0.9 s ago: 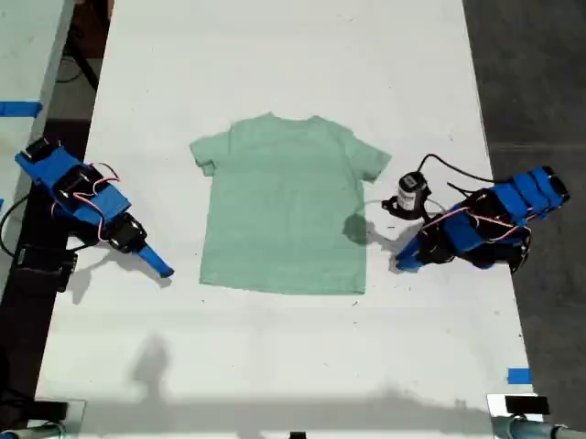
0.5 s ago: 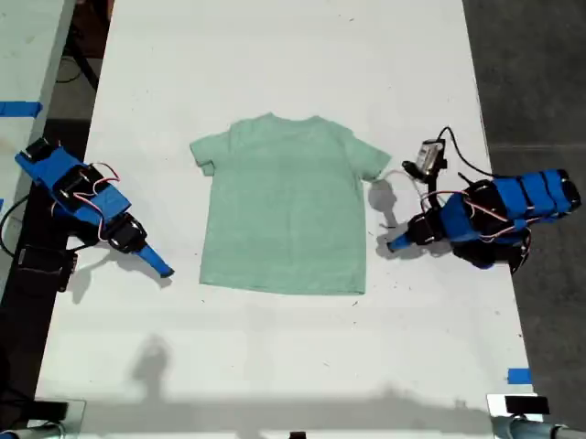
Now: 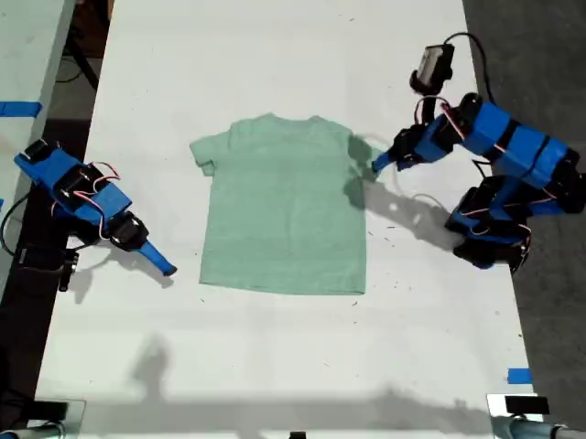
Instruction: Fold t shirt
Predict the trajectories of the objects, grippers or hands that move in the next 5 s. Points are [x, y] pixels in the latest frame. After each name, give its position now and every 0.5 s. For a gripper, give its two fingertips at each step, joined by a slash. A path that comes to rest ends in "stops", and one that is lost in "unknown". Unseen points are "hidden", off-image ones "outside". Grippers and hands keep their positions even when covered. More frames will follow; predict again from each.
robot's left gripper: [171, 272]/[171, 274] [175, 269]/[178, 268] [178, 263]/[178, 263] [177, 262]/[177, 262] [177, 263]/[177, 262] [176, 262]/[177, 262] [177, 262]/[177, 262] [181, 257]/[181, 257] [205, 197]/[205, 197] [202, 170]/[202, 170] [203, 171]/[203, 171]
robot's right gripper: [399, 166]/[382, 165] [405, 160]/[388, 159] [396, 150]/[383, 149] [393, 154]/[391, 154] [354, 130]/[352, 130] [311, 167]/[309, 167] [310, 163]/[296, 167] [383, 166]/[381, 166] [393, 216]/[392, 216] stops

